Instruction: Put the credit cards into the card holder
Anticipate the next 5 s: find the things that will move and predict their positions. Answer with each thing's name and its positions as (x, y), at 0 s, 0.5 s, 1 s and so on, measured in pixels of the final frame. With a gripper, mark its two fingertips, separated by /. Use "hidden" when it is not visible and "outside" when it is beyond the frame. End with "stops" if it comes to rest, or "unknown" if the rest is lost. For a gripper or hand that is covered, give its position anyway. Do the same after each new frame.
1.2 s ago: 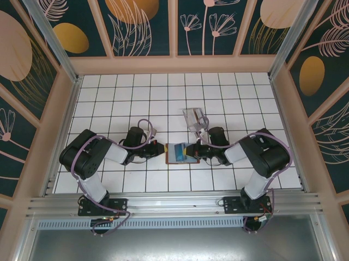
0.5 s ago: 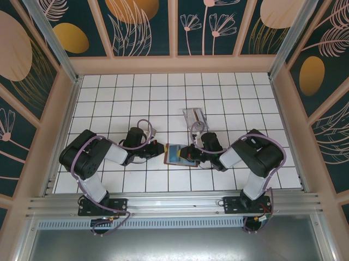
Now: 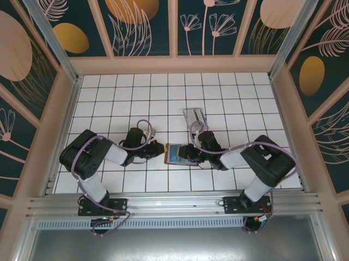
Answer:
robot's left gripper: (166, 150)/(166, 150) (166, 150)/(166, 150) (166, 150)/(166, 150) (162, 152)/(162, 152) (162, 153)/(162, 153) (162, 153)/(162, 153) (163, 151)/(164, 151) (172, 149)/(174, 147) (174, 153)/(175, 152) stops
robot's right gripper: (177, 153)/(180, 154) (181, 155)/(181, 155) (178, 154)/(178, 154) (191, 149)/(198, 150) (186, 152)/(195, 151) (197, 151)/(199, 151) (194, 153)/(194, 153) (181, 153)/(181, 153) (187, 152)/(190, 152) (189, 153)/(189, 153) (184, 153)/(184, 153)

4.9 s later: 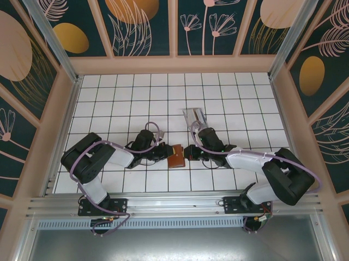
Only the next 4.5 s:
robot's left gripper: (174, 152)/(175, 152) (174, 152)/(174, 152) (174, 152)/(174, 152) (173, 152)/(174, 152) (173, 151)/(173, 151) (159, 133)/(164, 132) (112, 124)/(132, 119) (93, 133)/(115, 131) (93, 122)/(114, 119) (90, 121)/(110, 116)
robot's right gripper: (184, 153)/(184, 153) (180, 155)/(180, 155) (177, 154)/(177, 154) (177, 154)/(177, 154) (176, 152)/(179, 153) (188, 131)/(197, 130) (224, 118)/(244, 121) (242, 125)/(263, 130) (239, 124)/(258, 128) (239, 116)/(257, 119)

